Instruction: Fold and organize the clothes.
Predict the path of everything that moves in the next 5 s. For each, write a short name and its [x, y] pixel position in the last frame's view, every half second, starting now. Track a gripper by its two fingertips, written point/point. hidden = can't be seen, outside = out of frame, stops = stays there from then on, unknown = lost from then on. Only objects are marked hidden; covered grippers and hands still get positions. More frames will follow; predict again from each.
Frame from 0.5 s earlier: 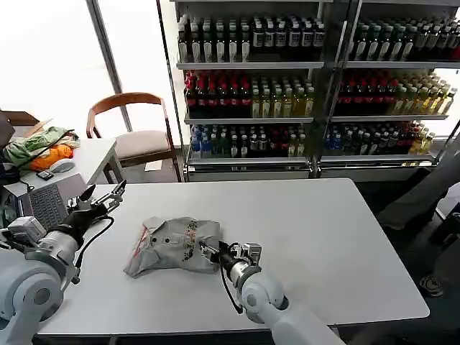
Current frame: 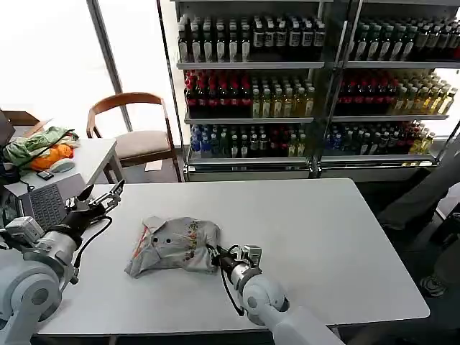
folded gray shirt: [176, 245] [198, 248] [219, 250] stops
robot's left gripper: [94, 184]/[120, 180] [96, 186]/[122, 181] [102, 188]/[128, 184] [102, 188]/[128, 184] [97, 192]/[123, 187] [92, 195]/[118, 190] [94, 196]/[120, 191] [91, 199]/[117, 194] [95, 211]/[124, 209] [100, 222]/[131, 223] [99, 231]/[130, 233]
robot's right gripper: [210, 249]/[210, 249] [223, 249]/[223, 249] [244, 253]/[264, 248] [258, 241]/[279, 236] [230, 226]/[253, 221] [225, 235]/[247, 230] [228, 239]/[250, 235] [231, 219]/[254, 214] [262, 218]/[287, 213] [286, 233]/[313, 227] [286, 246]/[312, 239]

